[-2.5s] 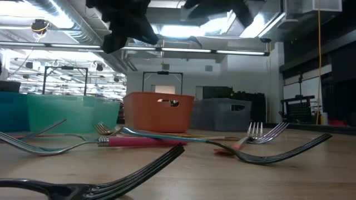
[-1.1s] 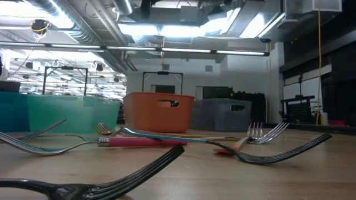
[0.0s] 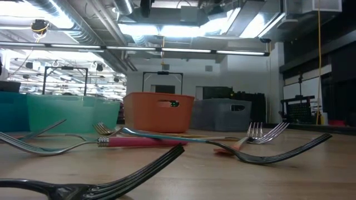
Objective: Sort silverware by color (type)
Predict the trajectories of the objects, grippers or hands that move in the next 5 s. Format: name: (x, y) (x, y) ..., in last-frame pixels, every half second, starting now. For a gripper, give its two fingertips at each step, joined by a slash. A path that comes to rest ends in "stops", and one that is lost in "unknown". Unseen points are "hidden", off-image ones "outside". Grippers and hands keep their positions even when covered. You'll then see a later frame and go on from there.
fork with light blue handle: hidden hidden hidden hidden hidden (229, 74) (231, 85) (235, 93) (241, 89) (237, 88) (246, 100)
robot's left gripper: outside outside outside outside outside (184, 4)/outside (184, 4)/outside (184, 5)/outside (184, 5)/outside (183, 9)/(185, 3) (183, 9)/(184, 3)
robot's right gripper: outside outside outside outside (219, 27)/(219, 27) (223, 74)/(223, 74) (229, 84)/(229, 84) (231, 96)/(231, 96) (237, 91)/(237, 91) (238, 94)/(238, 94) (242, 106)/(242, 106)

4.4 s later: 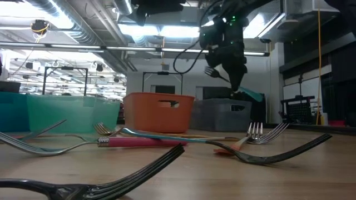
fork with light blue handle: (235, 85) (246, 100) (245, 100) (241, 104) (234, 110) (231, 112) hidden hidden hidden hidden hidden
robot's right gripper: (236, 91)/(236, 91) (242, 106)/(242, 106) (240, 106)/(240, 106) (239, 106)/(240, 106) (239, 103)/(240, 104) (240, 78)/(241, 79) (255, 45)/(256, 47) (275, 27)/(275, 29) (337, 58)/(340, 58) outside outside

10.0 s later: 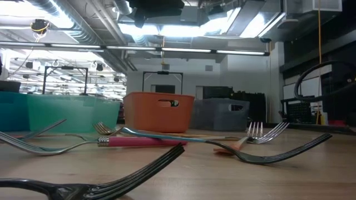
gold fork: hidden hidden (280, 52) (223, 25) (202, 17) (191, 12) (187, 11) (187, 11) (181, 7) (131, 13) (72, 40)
robot's left gripper: (181, 14)/(183, 8) (181, 14)/(183, 8) (183, 10)/(185, 5) (194, 14)/(196, 8) (192, 17)/(196, 13) (190, 19)/(194, 15) (191, 19)/(194, 15) (192, 17)/(193, 16) (190, 17)/(191, 16) (153, 18)/(154, 16) (60, 54)/(61, 53)
robot's right gripper: outside (341, 103)/(341, 103) (266, 45)/(266, 45) (216, 17)/(216, 17) (201, 14)/(201, 14) (191, 4)/(191, 4) (188, 1)/(188, 1) (188, 1)/(188, 1) outside/(191, 1) (211, 5)/(213, 10) (217, 22)/(219, 26)

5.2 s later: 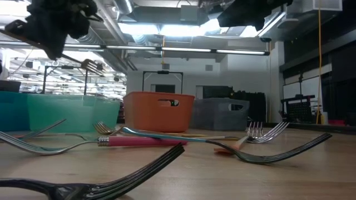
gold fork: (56, 53) (64, 76) (66, 93) (67, 104) (64, 106) stops
robot's left gripper: (56, 61)/(58, 60) (63, 84)/(65, 84) (62, 105)/(64, 105) (64, 106)/(67, 106) (64, 106)/(67, 107) (61, 104)/(65, 103) (69, 89)/(73, 88) (81, 71)/(84, 68) (50, 61)/(53, 57) outside outside
robot's right gripper: (217, 23)/(219, 26) (217, 23)/(219, 27) (217, 23)/(219, 27) (218, 24)/(219, 27) (220, 28)/(221, 31) (221, 31)/(222, 34) stops

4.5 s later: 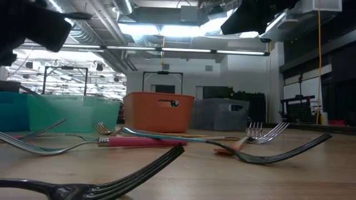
fork with pink handle: (11, 136) (11, 136) (11, 136) (11, 136) (10, 136) (9, 136) (9, 136) (26, 86) (103, 45) (150, 67) (150, 96)
robot's left gripper: outside outside outside outside outside outside outside outside (125, 44)/(123, 44) (155, 71)/(153, 72) (150, 96)/(148, 96)

